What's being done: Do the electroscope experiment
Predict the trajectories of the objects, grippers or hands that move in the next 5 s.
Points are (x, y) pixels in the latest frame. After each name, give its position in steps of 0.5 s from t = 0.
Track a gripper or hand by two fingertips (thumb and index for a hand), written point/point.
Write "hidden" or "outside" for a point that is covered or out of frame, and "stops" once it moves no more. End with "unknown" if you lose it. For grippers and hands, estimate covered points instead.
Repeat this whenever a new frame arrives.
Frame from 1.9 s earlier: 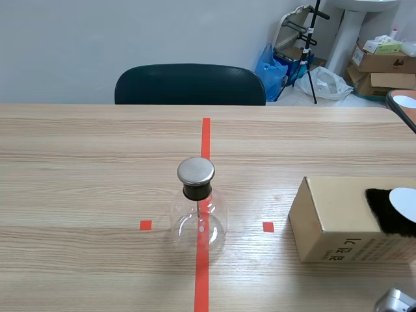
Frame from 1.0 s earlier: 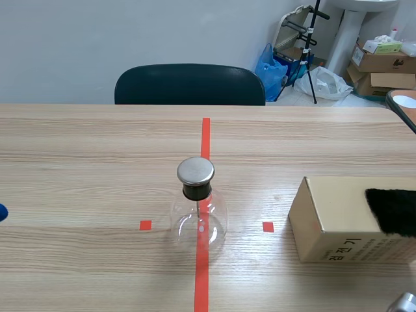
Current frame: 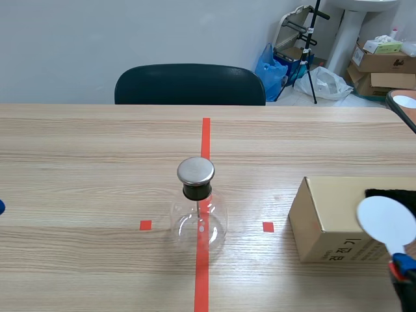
white round paddle: (388, 228) hidden hidden hidden (384, 227) hidden hidden (413, 215) hidden (413, 267) (413, 269)
robot's right gripper: (400, 267)/(401, 267) outside outside outside (404, 269)/(405, 268) (379, 276)/(380, 275) (395, 275)/(396, 274) (399, 273)/(400, 272) (396, 275)/(396, 274) outside outside

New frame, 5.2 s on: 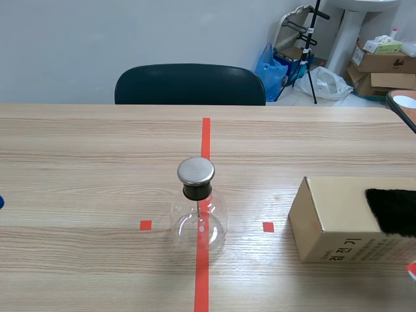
white round paddle: (412, 270) (411, 271) hidden hidden (398, 147) (370, 137) (347, 147) (344, 161) (346, 164) (332, 153) (309, 140)
human hand: outside outside outside outside outside outside outside outside outside (365, 169)/(351, 171) (348, 144)/(332, 136)
robot's left gripper: outside outside outside outside (8, 248)/outside (7, 238)/outside outside outside outside outside outside
robot's right gripper: outside outside outside outside (386, 148)/(387, 147) (332, 133)/(333, 132) (307, 148)/(307, 147) (304, 156)/(305, 155) (306, 164)/(306, 163) stops

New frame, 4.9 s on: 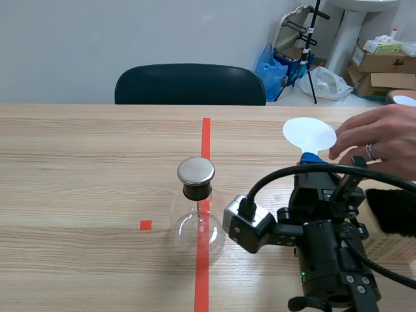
white round paddle: (310, 140) (304, 140) (297, 141) (291, 141) (291, 144) (284, 145) (276, 148) (276, 147) (280, 144) stops
robot's left gripper: outside outside outside outside (42, 207)/(45, 227) (99, 232)/(99, 232) (144, 238)/(144, 238) (160, 232)/(160, 232) stops
robot's right gripper: (305, 164)/(305, 163) (309, 164)/(310, 163) (286, 164)/(286, 163) (288, 165)/(288, 164) (287, 169)/(288, 168) (285, 169)/(285, 168) (274, 172)/(275, 171) (275, 171)/(275, 170) (277, 169)/(278, 168) stops

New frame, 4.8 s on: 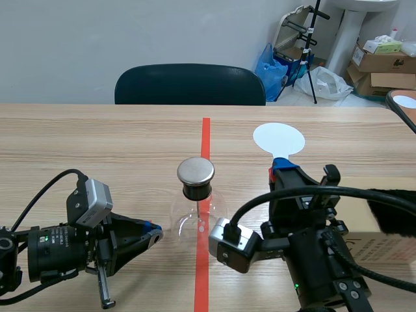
white round paddle: (280, 144) (280, 144) (280, 144) (280, 144) (280, 144) (280, 144) (278, 144) (262, 146) (231, 153) (208, 161) (208, 163)
robot's right gripper: (277, 169)/(278, 168) (277, 169)/(278, 168) (277, 169)/(278, 168) (277, 169)/(278, 168) (277, 169)/(278, 168) (277, 169)/(278, 168) (277, 169)/(277, 168) (271, 170)/(272, 169) (225, 184)/(225, 183) (207, 194)/(207, 193) (205, 195)/(205, 194)

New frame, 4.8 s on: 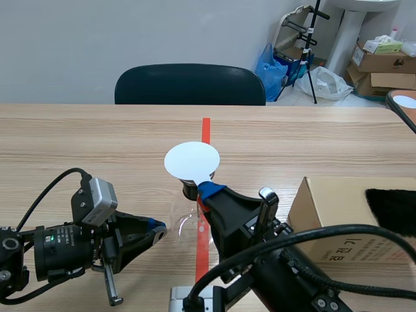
white round paddle: (194, 166) (228, 159) (262, 152) (296, 144) (318, 145) (280, 146) (215, 157) (205, 162) (195, 166) (225, 160) (266, 153)
robot's left gripper: (165, 228)/(165, 228) (164, 227)/(164, 227) (164, 227)/(164, 227) (164, 224)/(164, 224) (165, 223)/(165, 223) (165, 223)/(165, 223) (165, 223)/(165, 223) stops
robot's right gripper: (205, 195)/(205, 194) (205, 195)/(205, 194) (227, 183)/(227, 182) (292, 168)/(293, 167) (315, 168)/(315, 167) (272, 170)/(273, 169) (218, 187)/(218, 186) (204, 195)/(204, 195) (204, 195)/(204, 195) (220, 186)/(220, 186) (287, 168)/(287, 167)

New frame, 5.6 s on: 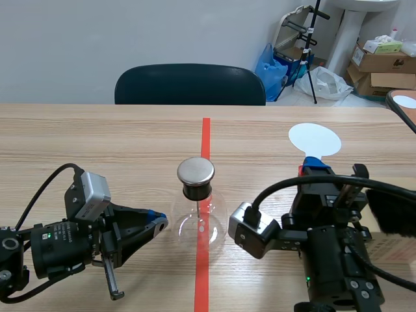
white round paddle: (315, 144) (314, 144) (314, 144) (314, 144) (314, 144) (314, 144) (314, 144) (314, 144) (303, 144) (246, 151) (209, 160)
robot's right gripper: (308, 167)/(308, 166) (307, 167)/(307, 166) (307, 167)/(307, 166) (307, 167)/(307, 166) (307, 167)/(307, 166) (307, 167)/(307, 166) (307, 167)/(307, 166) (307, 167)/(307, 166) (305, 167)/(306, 166) (245, 176)/(245, 175) (211, 191)/(211, 190)

